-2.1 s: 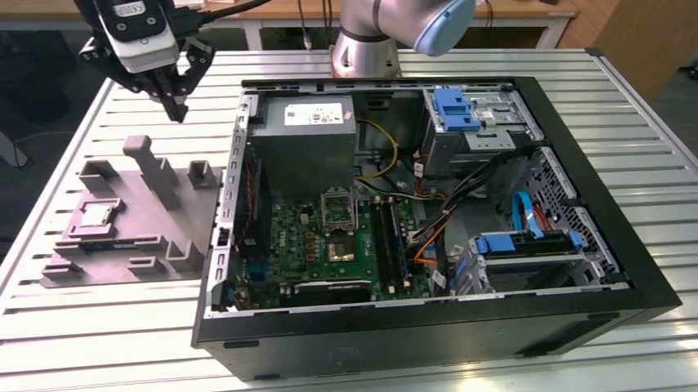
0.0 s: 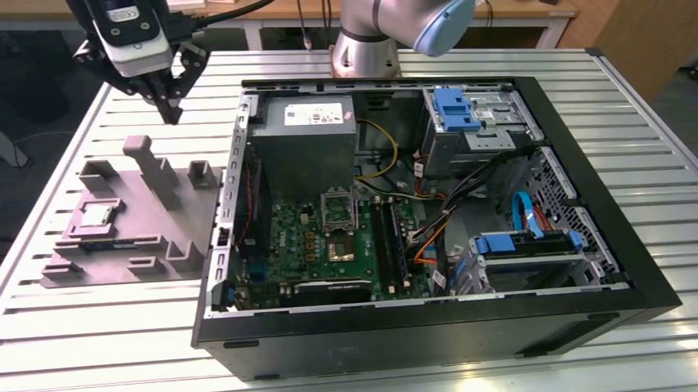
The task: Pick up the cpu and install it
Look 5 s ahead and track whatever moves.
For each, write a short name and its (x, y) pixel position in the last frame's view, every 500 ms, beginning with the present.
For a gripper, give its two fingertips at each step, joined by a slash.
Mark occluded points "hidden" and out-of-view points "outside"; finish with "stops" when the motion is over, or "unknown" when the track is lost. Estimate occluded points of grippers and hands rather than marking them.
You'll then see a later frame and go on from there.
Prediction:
gripper: (175, 123)/(174, 123) (173, 124)/(173, 124) (172, 124)/(171, 124) (170, 125)/(169, 125) (165, 126)/(165, 126) (156, 127)/(156, 127) (141, 128)/(140, 128) (134, 129)/(134, 129) stops

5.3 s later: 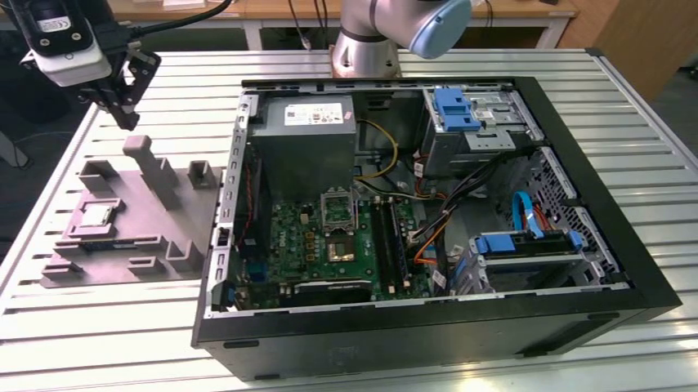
gripper: (131, 130)/(131, 130) (131, 130)/(131, 130) (129, 130)/(129, 130) (121, 131)/(120, 131) (115, 131)/(114, 131) (114, 131)/(113, 131) (113, 131)/(113, 131) (112, 131)/(111, 131) (109, 132)/(108, 132) stops

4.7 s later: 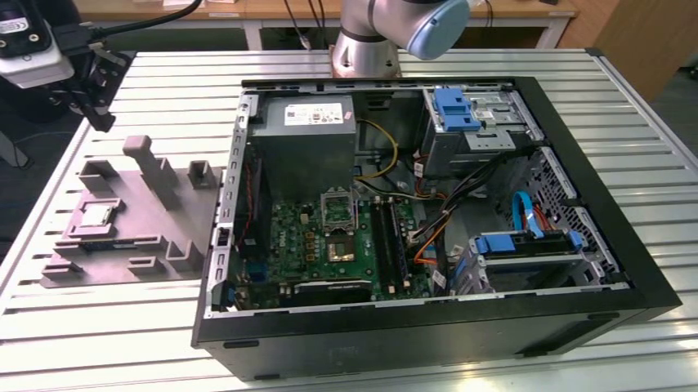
gripper: (107, 132)/(107, 132) (106, 132)/(105, 132) (104, 132)/(104, 132) (100, 133)/(99, 133) (100, 133)/(99, 133) (98, 134)/(98, 134) (92, 134)/(92, 134) (80, 135)/(79, 135) (65, 136)/(65, 136) (48, 137)/(47, 137) (34, 138)/(33, 138)

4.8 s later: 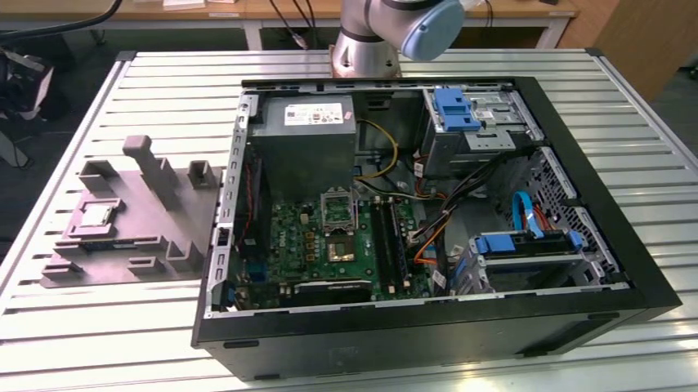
gripper: (39, 138)/(39, 138) (28, 139)/(27, 139) (27, 139)/(26, 139) (26, 139)/(26, 139) (27, 139)/(25, 139) (35, 139)/(17, 139) (41, 138)/(8, 138) stops

